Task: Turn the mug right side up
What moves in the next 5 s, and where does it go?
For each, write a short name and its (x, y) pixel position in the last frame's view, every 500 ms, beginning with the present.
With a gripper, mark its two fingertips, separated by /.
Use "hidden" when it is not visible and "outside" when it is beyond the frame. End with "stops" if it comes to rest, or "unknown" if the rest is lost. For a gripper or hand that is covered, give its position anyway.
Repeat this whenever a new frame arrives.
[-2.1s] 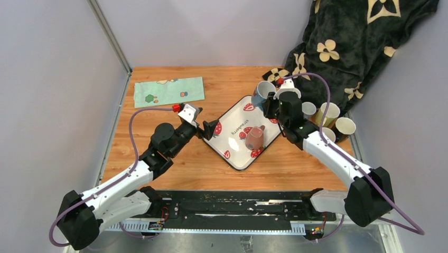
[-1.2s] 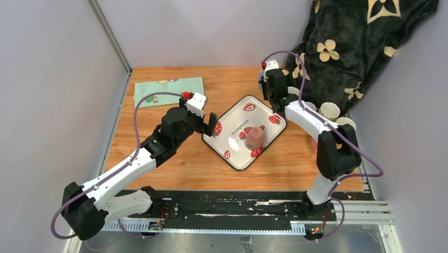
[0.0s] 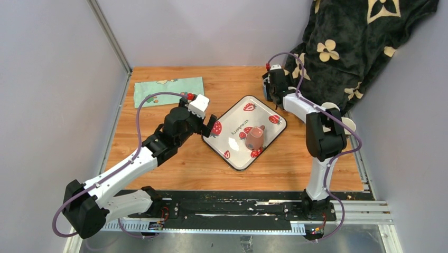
dusty pink patterned mug: (255, 138) (255, 138) (255, 138) (255, 138) (255, 138) (255, 138) (253, 138) (246, 137) (242, 136) stops
robot's left gripper: (194, 109)/(213, 120) (193, 108)/(212, 120) (193, 109)/(212, 120) (194, 109)/(213, 120) (199, 108)/(219, 117) (216, 102)/(235, 111) (217, 106)/(235, 115) (213, 107)/(231, 118) (218, 103)/(233, 117) (245, 107)/(256, 123) (256, 116)/(262, 132)
robot's right gripper: (271, 95)/(274, 94) (271, 95)/(274, 94) (270, 96)/(276, 95) (273, 87)/(281, 87) (281, 101)/(290, 102) (280, 127)/(288, 128) (267, 137)/(275, 139) (249, 139)/(256, 140) (261, 131)/(268, 132) (278, 137)/(286, 138) (290, 140)/(297, 142)

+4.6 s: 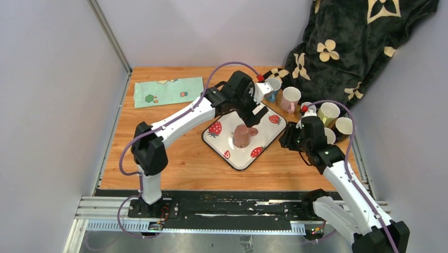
dusty pink patterned mug: (242, 136) (242, 136) (242, 136) (242, 136) (242, 136) (242, 136) (242, 136) (242, 133) (237, 129) (230, 128) (226, 123)
robot's left gripper: (249, 107)/(259, 123) (253, 118)/(259, 133) (253, 119)/(258, 132) (250, 124)/(255, 135) (250, 127)/(254, 134) (251, 129)/(253, 132) (251, 129)/(252, 132) (251, 125)/(252, 128) (246, 122)/(247, 125) (233, 121)/(234, 125) (224, 119)/(226, 122)
robot's right gripper: (280, 139)/(288, 140) (291, 140)/(298, 142) (293, 142)/(300, 143) (293, 143)/(300, 144) (293, 143)/(300, 145) (293, 143)/(300, 145) (292, 143)/(299, 145) (291, 141)/(297, 143) (286, 140)/(292, 142) (272, 138)/(277, 140) (266, 136)/(271, 138)

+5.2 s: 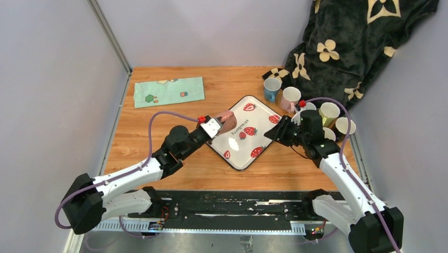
dusty pink patterned mug: (225, 122) (225, 120) (228, 120) (232, 118) (234, 117) (236, 117) stops
robot's left gripper: (222, 118)/(224, 120) (219, 116)/(222, 119) (226, 122)/(228, 126) (233, 123)/(233, 127) (235, 122)/(236, 125) (237, 123)/(238, 126) (238, 123)/(238, 126) (238, 124)/(239, 127) (238, 124)/(239, 128) (238, 125)/(239, 128) (239, 121)/(240, 131)
robot's right gripper: (265, 134)/(270, 136) (263, 125)/(266, 129) (261, 121)/(264, 125) (256, 115)/(258, 121) (253, 118)/(255, 127) (247, 120)/(248, 129) (244, 122)/(246, 129) (245, 122)/(246, 128) (243, 122)/(243, 127) stops

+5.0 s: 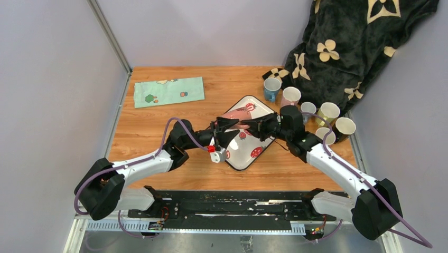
dusty pink patterned mug: (238, 118) (243, 114) (265, 110) (291, 111) (299, 122) (302, 129) (302, 133) stops
robot's left gripper: (239, 121)/(240, 131) (238, 119)/(240, 139) (225, 117)/(231, 138) (217, 117)/(226, 138) (197, 108)/(215, 122) (197, 109)/(215, 123) (199, 111)/(216, 125) (200, 110)/(217, 126) (193, 108)/(212, 120) (170, 100)/(194, 105) (175, 116)/(197, 118)
robot's right gripper: (241, 122)/(241, 125) (246, 119)/(246, 122) (265, 119)/(266, 120) (294, 121)/(297, 121) (302, 130)/(305, 130) (303, 137)/(305, 137) (302, 137)/(304, 137) (300, 141)/(305, 143) (300, 132)/(311, 135) (296, 114)/(312, 118) (285, 109)/(302, 112)

